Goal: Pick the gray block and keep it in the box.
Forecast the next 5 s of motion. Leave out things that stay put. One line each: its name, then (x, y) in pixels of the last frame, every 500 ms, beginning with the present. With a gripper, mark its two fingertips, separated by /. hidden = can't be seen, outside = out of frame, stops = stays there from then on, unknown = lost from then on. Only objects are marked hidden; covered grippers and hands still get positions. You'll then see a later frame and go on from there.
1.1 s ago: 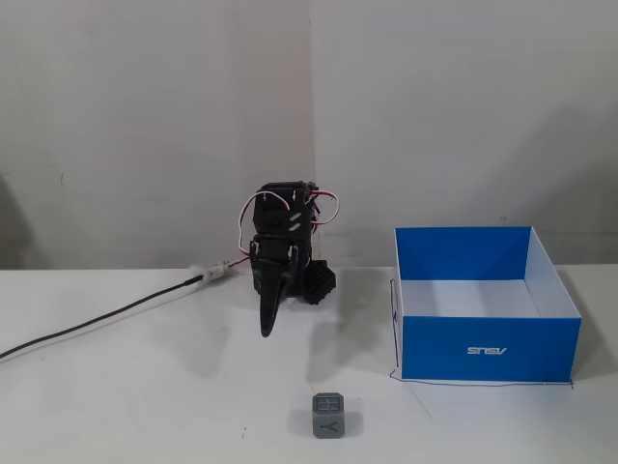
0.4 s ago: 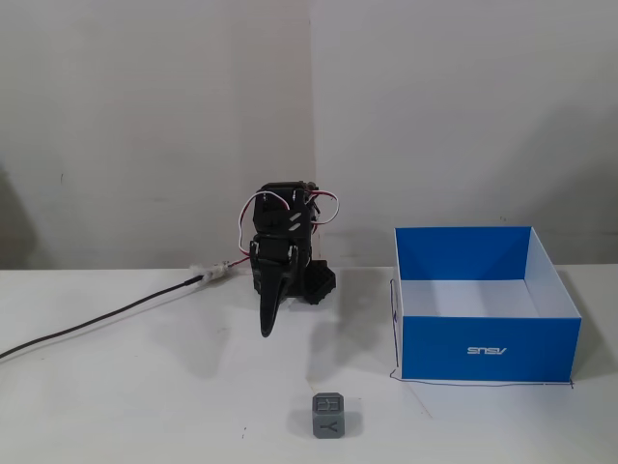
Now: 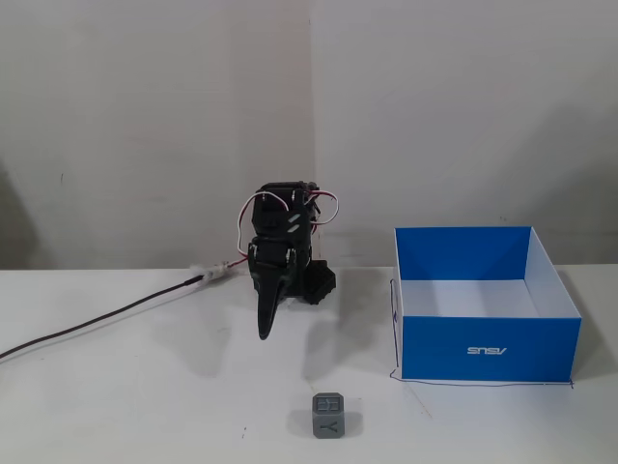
gray block: (328, 416) (328, 416) (328, 415) (328, 415) (328, 414) (341, 404) (350, 404) (337, 386) (392, 302) (454, 288) (472, 300)
gripper: (265, 338)/(265, 338) (283, 294)/(283, 294) (296, 345)/(298, 346) (327, 375)/(334, 394) (319, 405)/(324, 436) (317, 413)/(318, 429) (349, 394)/(367, 429) (341, 388)/(347, 402) (392, 293)/(404, 295) (455, 258)/(476, 254) (433, 277)/(448, 275)

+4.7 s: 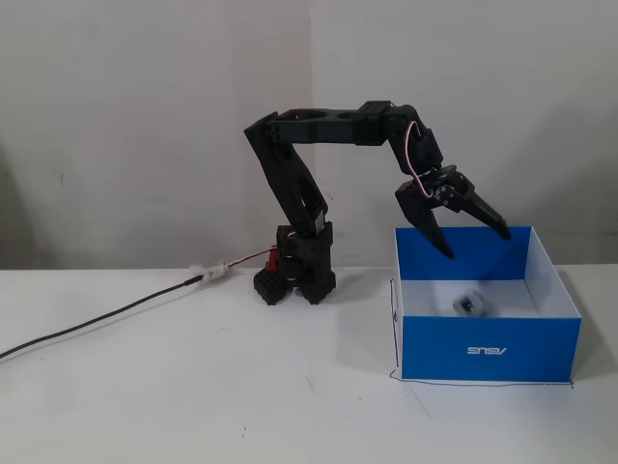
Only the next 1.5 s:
gray block: (470, 305) (473, 297) (475, 290) (475, 290)
gripper: (455, 259)/(505, 248) (406, 273)/(406, 272) (294, 296)/(294, 296) (260, 317)/(260, 317)

